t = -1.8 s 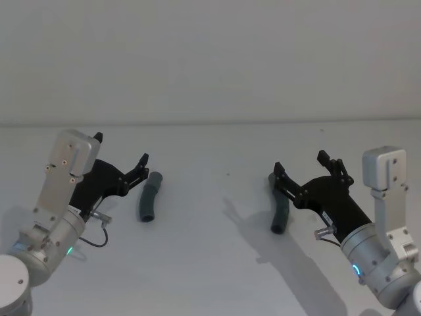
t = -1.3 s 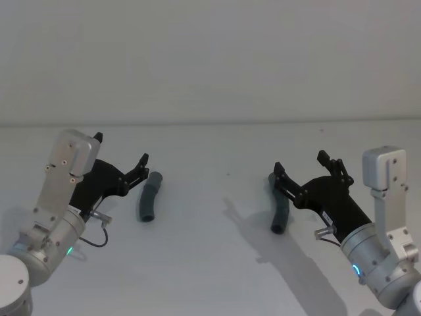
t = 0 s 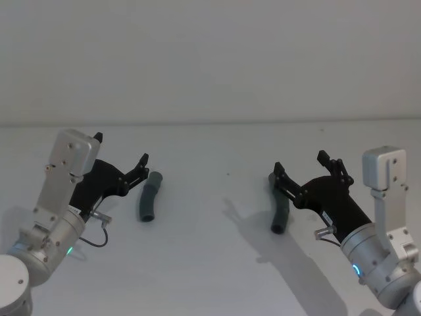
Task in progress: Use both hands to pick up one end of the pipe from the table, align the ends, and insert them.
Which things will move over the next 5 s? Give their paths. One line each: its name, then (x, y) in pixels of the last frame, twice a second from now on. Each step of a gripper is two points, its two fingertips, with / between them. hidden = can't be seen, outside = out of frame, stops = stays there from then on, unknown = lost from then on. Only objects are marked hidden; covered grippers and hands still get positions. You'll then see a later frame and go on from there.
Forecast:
robot's left gripper: (102, 135)/(145, 156) (102, 135)/(145, 156) (102, 135)/(145, 156) (102, 135)/(145, 156) (109, 131)/(152, 151) (115, 123)/(158, 136) (112, 130)/(156, 139) (114, 144)/(157, 153) (122, 157)/(164, 167) (124, 163)/(165, 173) (120, 172)/(159, 182)

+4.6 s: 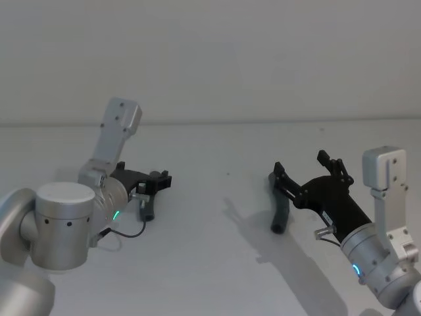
robot's left gripper: (123, 165)/(164, 175) (119, 174)/(158, 183) (119, 181)/(158, 188) (129, 179)/(167, 187) (133, 180)/(170, 190) (135, 182)/(171, 191) (137, 183)/(170, 192) (139, 184)/(169, 192) (141, 185)/(167, 192) (142, 186)/(165, 192) (144, 186)/(163, 192)

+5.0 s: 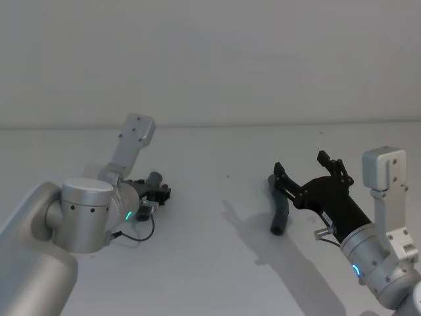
dark hose with translucent connector: (148, 194) (149, 194) (149, 194) (149, 194) (153, 192) (164, 186) (175, 171) (177, 170) (176, 169) (175, 168) (172, 168)
robot's left gripper: (144, 186)/(163, 192) (146, 187)/(161, 191) (147, 187)/(160, 191) (147, 187)/(160, 191) (150, 184)/(163, 188) (166, 174)/(178, 180) (180, 159)/(190, 167) (185, 160)/(192, 172) (184, 161)/(188, 174) (189, 158)/(193, 172) (186, 160)/(189, 174)

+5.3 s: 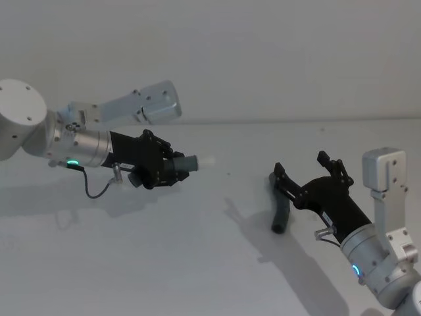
robot's right gripper: (277, 166)/(319, 153) (279, 176)/(319, 165) (280, 188)/(318, 180) (272, 188)/(310, 177) (252, 182)/(287, 162) (250, 181)/(282, 159) (260, 179)/(293, 158) (264, 184)/(297, 166) (261, 187)/(295, 171) (260, 193)/(294, 178) (260, 197)/(294, 182)

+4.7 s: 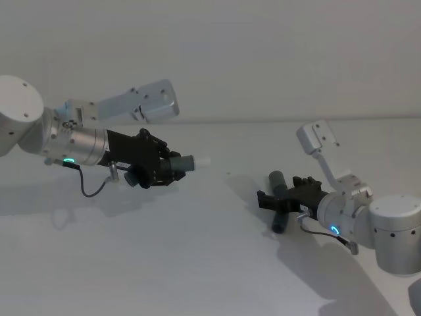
dark curved hose: (280, 202) (280, 202) (280, 202) (281, 203) (281, 204) (281, 202) (277, 192) (272, 180) (267, 173) (265, 174) (270, 174)
robot's right gripper: (259, 194)/(293, 179) (260, 198)/(294, 183) (261, 200)/(294, 186) (267, 197)/(286, 189) (273, 195)/(282, 191) (272, 194)/(281, 190) (265, 184)/(273, 179) (258, 174)/(264, 166) (250, 170)/(254, 160) (248, 177)/(249, 165) (256, 180)/(254, 167)

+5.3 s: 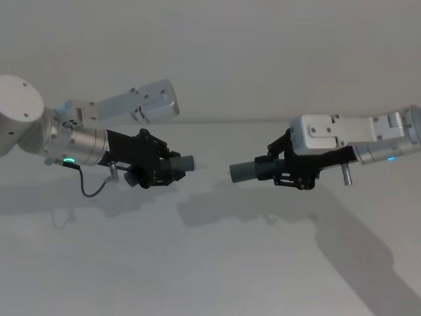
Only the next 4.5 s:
dark curved hose: (274, 170) (270, 168) (266, 166) (261, 164) (260, 164) (259, 163) (258, 161) (256, 160) (251, 159) (247, 157)
robot's right gripper: (259, 176)/(257, 164) (255, 173)/(253, 162) (250, 172)/(248, 161) (245, 169)/(243, 158) (243, 170)/(241, 158) (243, 169)/(241, 157) (243, 167)/(241, 156) (242, 165)/(240, 154) (237, 165)/(235, 153) (230, 163)/(228, 151)

